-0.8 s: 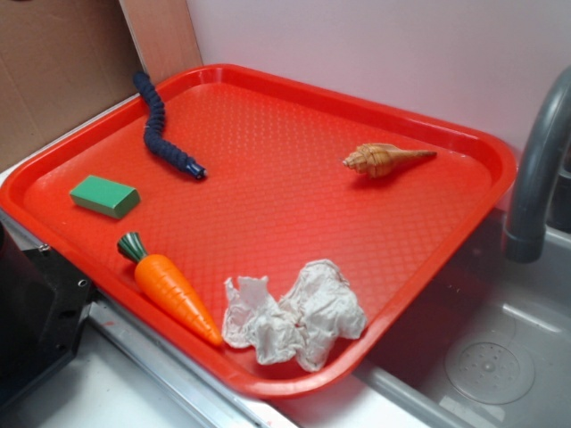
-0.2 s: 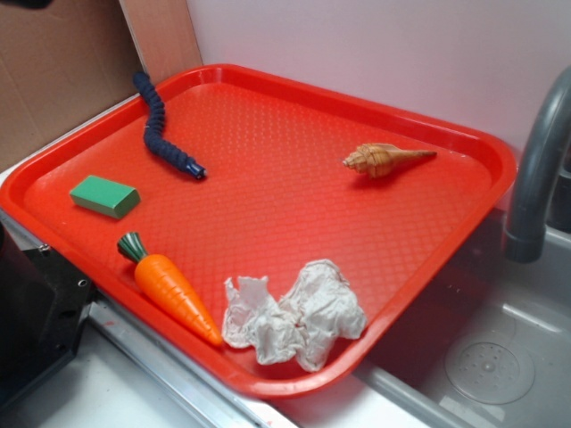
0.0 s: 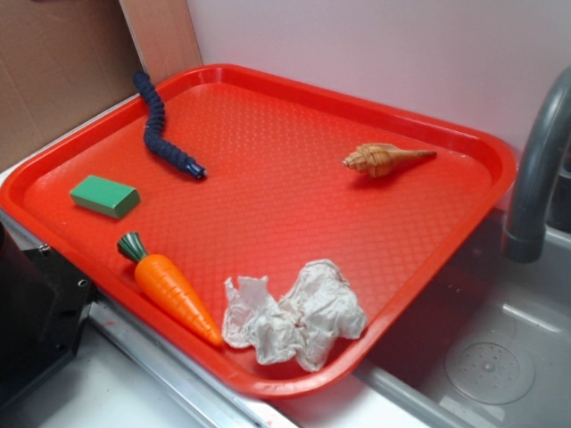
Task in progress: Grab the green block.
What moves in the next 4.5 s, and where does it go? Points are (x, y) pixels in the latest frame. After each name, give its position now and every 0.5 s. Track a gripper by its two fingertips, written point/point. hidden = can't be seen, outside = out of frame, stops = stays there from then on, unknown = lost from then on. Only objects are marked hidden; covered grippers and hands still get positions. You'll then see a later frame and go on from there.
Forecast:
green block: (105, 196) (105, 196) (105, 196) (105, 196) (105, 196) (105, 196) (106, 197) (107, 198) (128, 137) (155, 60)
robot's right gripper: outside (25, 49)/(115, 20) (68, 113)/(141, 73) (99, 158)/(163, 120) (94, 179)/(152, 143) (98, 211)/(149, 175) (111, 219)/(153, 185) (108, 220)/(146, 191) (120, 149)/(171, 130) (144, 72)/(202, 69)

